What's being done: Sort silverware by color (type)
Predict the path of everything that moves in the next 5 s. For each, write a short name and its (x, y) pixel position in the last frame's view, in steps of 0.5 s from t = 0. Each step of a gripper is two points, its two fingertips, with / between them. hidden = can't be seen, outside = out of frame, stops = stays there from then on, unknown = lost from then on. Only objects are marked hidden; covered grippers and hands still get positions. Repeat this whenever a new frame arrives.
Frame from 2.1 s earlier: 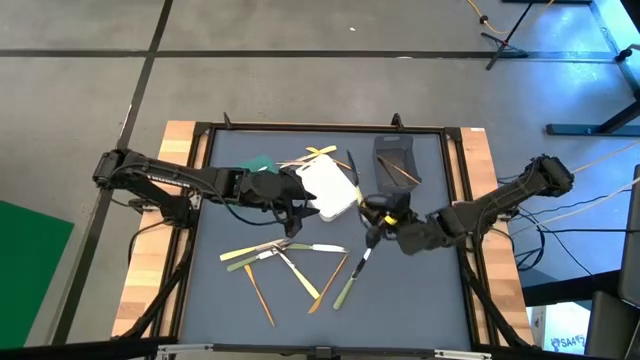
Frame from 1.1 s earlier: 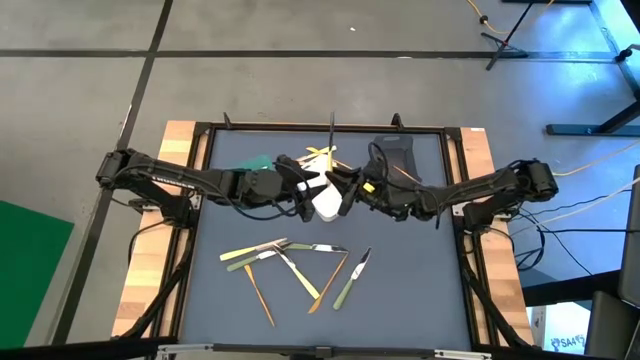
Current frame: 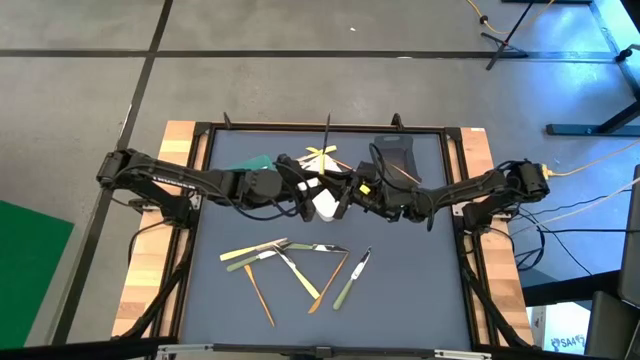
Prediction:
yellow-handled knife: (324, 149) (328, 150) (328, 149) (329, 149) (328, 149) (319, 149) (297, 151) (275, 153) (241, 192) (237, 214) (236, 229)
robot's left gripper: (321, 174)/(327, 184) (323, 177)/(327, 183) (324, 178)/(326, 181) (324, 178)/(326, 181) (324, 178)/(326, 181) (324, 178)/(326, 181) (311, 175)/(313, 178) (262, 182)/(264, 185) (226, 194)/(227, 196) (223, 205)/(223, 205) (225, 211)/(225, 211)
robot's right gripper: (319, 175)/(320, 173) (319, 175)/(320, 172) (319, 175)/(320, 173) (319, 176)/(320, 173) (318, 177)/(320, 175) (316, 182)/(320, 175) (329, 180)/(334, 171) (343, 183)/(348, 173) stops

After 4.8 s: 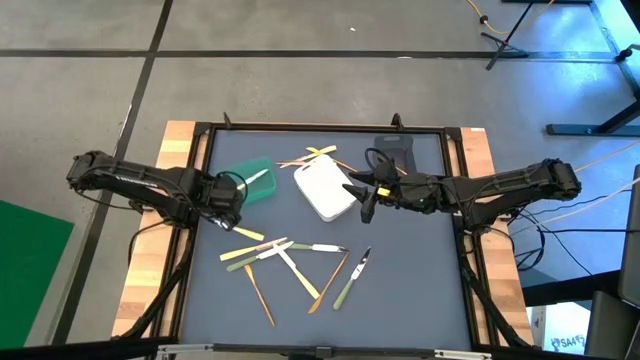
yellow-handled knife: (236, 229) (236, 229) (236, 230) (234, 231) (232, 232) (230, 233) (232, 232) (248, 222) (254, 192) (248, 179) (242, 166)
robot's left gripper: (225, 208)/(225, 208) (236, 221)/(237, 221) (252, 224)/(253, 233) (251, 230)/(250, 239) (249, 230)/(248, 239) (248, 233)/(248, 237) (254, 231)/(253, 235) (271, 225)/(271, 228) (276, 195)/(277, 198) (255, 161)/(258, 164) (242, 150)/(246, 151)

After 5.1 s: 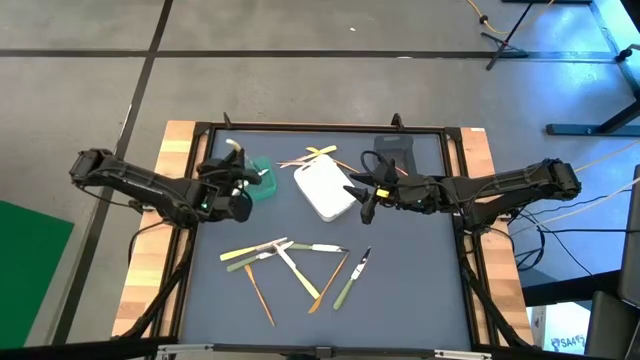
yellow-handled knife: (241, 165) (243, 170) (247, 174) (248, 178) (249, 182) stops
robot's left gripper: (239, 149)/(243, 149) (241, 157)/(244, 157) (241, 165)/(246, 164) (243, 169)/(249, 168) (241, 165)/(248, 164) (267, 171)/(273, 175) (276, 189)/(280, 193) (277, 199)/(280, 205) (288, 214)/(291, 221) (294, 217)/(297, 224) (295, 219)/(298, 226)
robot's right gripper: (344, 186)/(350, 176) (344, 186)/(350, 176) (344, 186)/(350, 176) (344, 186)/(350, 176) (344, 186)/(350, 176) (346, 188)/(351, 178) (346, 188)/(351, 178) (346, 188)/(351, 178) (346, 188)/(352, 179) (346, 228)/(345, 216) (349, 233)/(347, 221)

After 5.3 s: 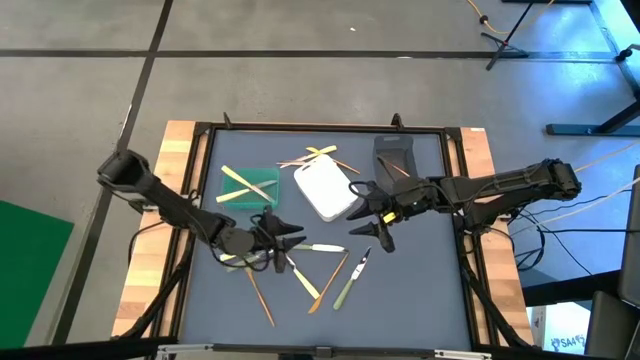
robot's left gripper: (304, 230)/(306, 238) (325, 250)/(328, 259) (332, 253)/(335, 262) (333, 243)/(336, 252) (335, 230)/(338, 238) (336, 220)/(340, 228) (336, 221)/(340, 228) (335, 220)/(339, 228) (327, 226)/(330, 234) (321, 247)/(321, 256) (315, 250)/(315, 259)
robot's right gripper: (349, 233)/(347, 221) (350, 233)/(347, 221) (370, 270)/(363, 259) (368, 285)/(361, 273) (358, 294)/(351, 283) (354, 292)/(347, 282) (350, 291)/(344, 281) (352, 291)/(346, 281) (351, 287)/(349, 284) (350, 285)/(349, 283) (348, 280)/(348, 279)

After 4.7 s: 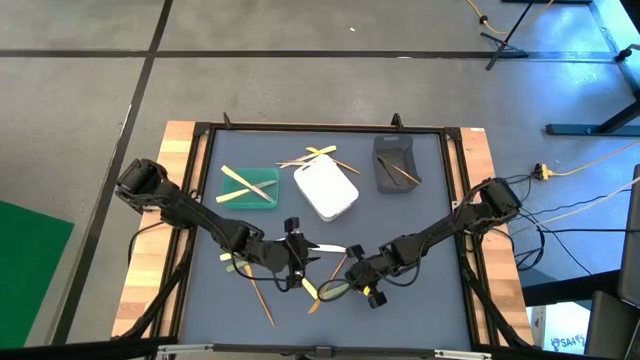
green-handled knife: (353, 283) (351, 281) (345, 274) (343, 272) (341, 269) (340, 267) stops
yellow-handled knife: (297, 272) (296, 271) (289, 265) (286, 263) stops
robot's left gripper: (320, 248)/(320, 257) (315, 251)/(315, 260) (314, 259)/(313, 272) (310, 268)/(308, 282) (319, 271)/(319, 285) (323, 265)/(324, 278) (324, 262)/(324, 276) (324, 265)/(324, 273) stops
robot's right gripper: (349, 283)/(349, 282) (347, 279)/(347, 278) (342, 274)/(341, 272) (339, 273)/(339, 271) (337, 270)/(337, 269) (334, 270)/(333, 269) stops

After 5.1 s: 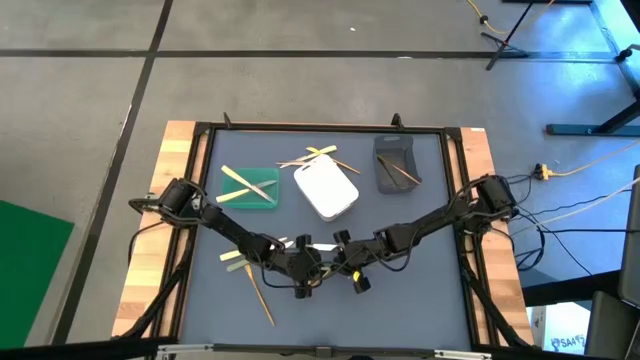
green-handled knife: (338, 265) (338, 264) (337, 264) (336, 264) (336, 262) (323, 229) (313, 193) (309, 178) (312, 182) (317, 188) (317, 187)
robot's left gripper: (324, 269)/(324, 271) (324, 269)/(324, 270) (324, 269)/(324, 270) (324, 269)/(324, 270) (328, 266)/(328, 268) (322, 239)/(322, 241) (306, 185)/(307, 187) (301, 172)/(301, 173) (304, 181)/(303, 182) stops
robot's right gripper: (331, 271)/(331, 271) (332, 271)/(331, 271) (333, 274)/(331, 270) (334, 272)/(331, 264) (344, 252)/(342, 244) (359, 234)/(357, 225) (367, 228)/(366, 218) stops

